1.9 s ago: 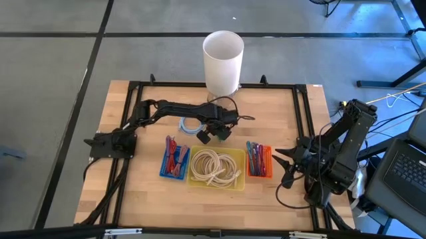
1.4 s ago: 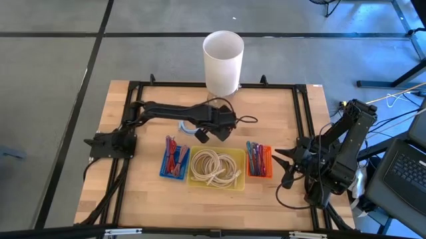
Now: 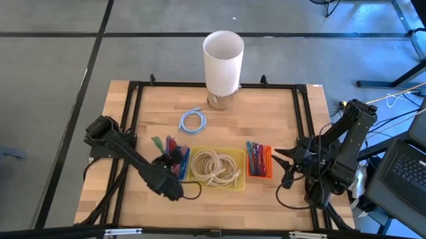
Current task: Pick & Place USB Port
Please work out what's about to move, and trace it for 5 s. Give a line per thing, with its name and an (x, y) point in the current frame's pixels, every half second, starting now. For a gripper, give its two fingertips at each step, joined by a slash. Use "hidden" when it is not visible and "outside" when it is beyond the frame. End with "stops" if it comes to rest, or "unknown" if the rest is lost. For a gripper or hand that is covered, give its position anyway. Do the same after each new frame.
green bundled cable: (163, 151) (171, 154) (172, 153) (172, 153) hidden (173, 156) stops
light blue coiled cable: (192, 121) (192, 121) (192, 121) (192, 121) (192, 121) (192, 121) (192, 121) (193, 122) (194, 122) (194, 120) (205, 126)
robot's left gripper: (165, 156)/(165, 156) (175, 158)/(175, 158) (172, 156)/(172, 156) (176, 161)/(175, 161) (179, 161)/(176, 166) (183, 138)/(183, 144) (192, 124)/(192, 129) (194, 131)/(194, 136) (194, 134)/(194, 135) (193, 128)/(193, 129) (201, 134)/(201, 134)

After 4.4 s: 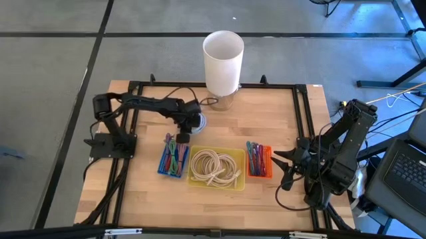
light blue coiled cable: (193, 121) (202, 119) (219, 152) (226, 169) (227, 170) (224, 168) (221, 165) stops
robot's left gripper: (192, 132)/(192, 133) (198, 128)/(198, 129) (209, 163)/(209, 164) (215, 176)/(215, 177) (217, 178)/(216, 179) (216, 178)/(214, 181) (225, 170)/(218, 178) (218, 169)/(210, 179) (173, 143)/(169, 154) (152, 126)/(150, 136) (160, 122)/(161, 130)
robot's right gripper: (271, 158)/(274, 152) (271, 158)/(273, 152) (270, 158)/(273, 153) (270, 159)/(273, 154) (270, 159)/(273, 154) (270, 159)/(273, 154) (270, 160)/(273, 154) (270, 162)/(273, 157) (277, 170)/(279, 164) (280, 137)/(280, 136) (279, 134)/(279, 134)

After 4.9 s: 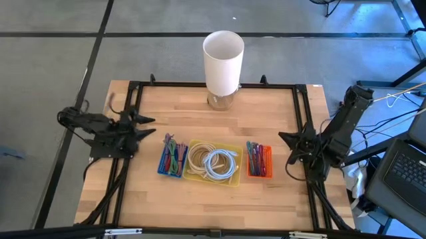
robot's left gripper: (155, 120)/(156, 129) (165, 125)/(166, 133) (167, 128)/(168, 135) stops
robot's right gripper: (279, 133)/(279, 133) (278, 138)/(278, 138) (278, 139)/(278, 139) (271, 137)/(271, 137) (265, 120)/(265, 120) (263, 123)/(263, 123) (267, 126)/(267, 126) stops

